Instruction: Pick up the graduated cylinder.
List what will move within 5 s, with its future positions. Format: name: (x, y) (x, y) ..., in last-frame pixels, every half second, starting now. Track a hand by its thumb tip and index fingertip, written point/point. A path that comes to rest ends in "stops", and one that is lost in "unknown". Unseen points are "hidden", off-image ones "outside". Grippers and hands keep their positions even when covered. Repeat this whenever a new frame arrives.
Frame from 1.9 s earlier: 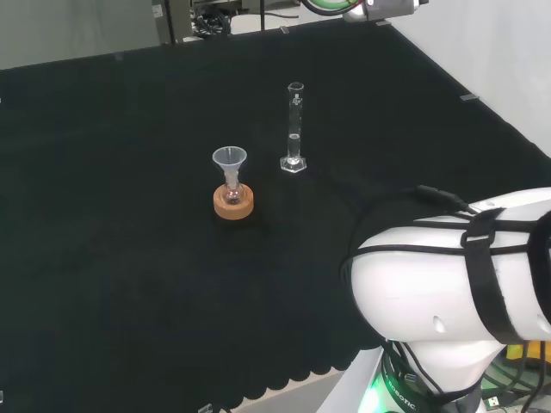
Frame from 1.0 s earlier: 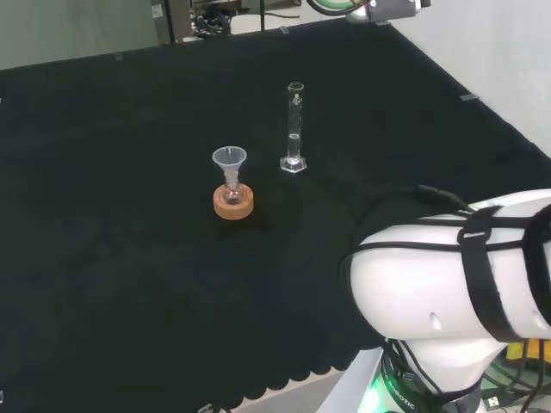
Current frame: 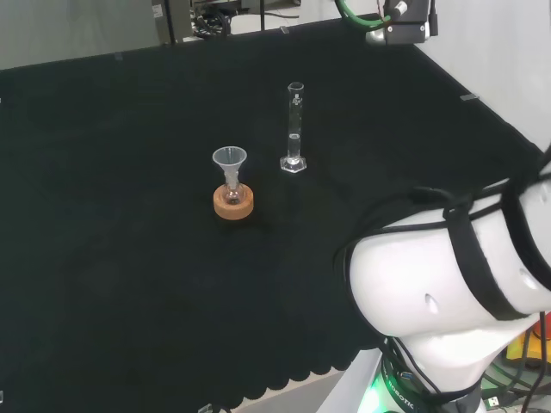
white and black robot hand: outside (313, 12)/(324, 0) (314, 41)/(322, 17) (337, 14)/(347, 5) (348, 2)/(359, 0) (342, 26)/(352, 17) (330, 67)/(338, 46) (318, 108)/(324, 74) (308, 114)/(311, 83) (305, 116)/(305, 84) (304, 121)/(302, 88)

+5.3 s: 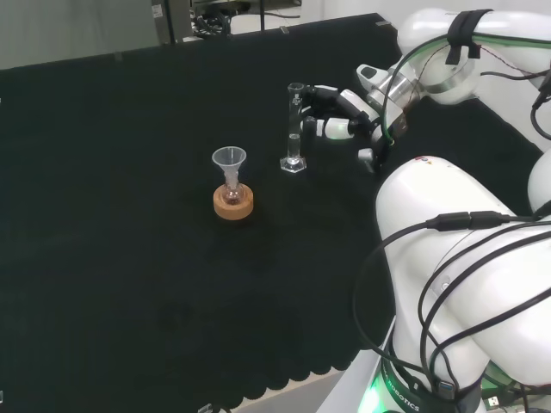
glass graduated cylinder: (294, 129) (294, 129) (294, 129) (294, 129) (294, 129) (294, 129) (294, 129) (294, 129) (294, 130) (298, 126) (302, 114)
white and black robot hand: (304, 125)/(300, 91) (297, 127)/(292, 93) (292, 130)/(287, 98) (290, 132)/(284, 102) (289, 133)/(283, 105) (290, 133)/(284, 108) (289, 133)/(283, 107) (289, 133)/(283, 107) (289, 132)/(285, 113) (292, 129)/(290, 111) (295, 119)/(293, 100)

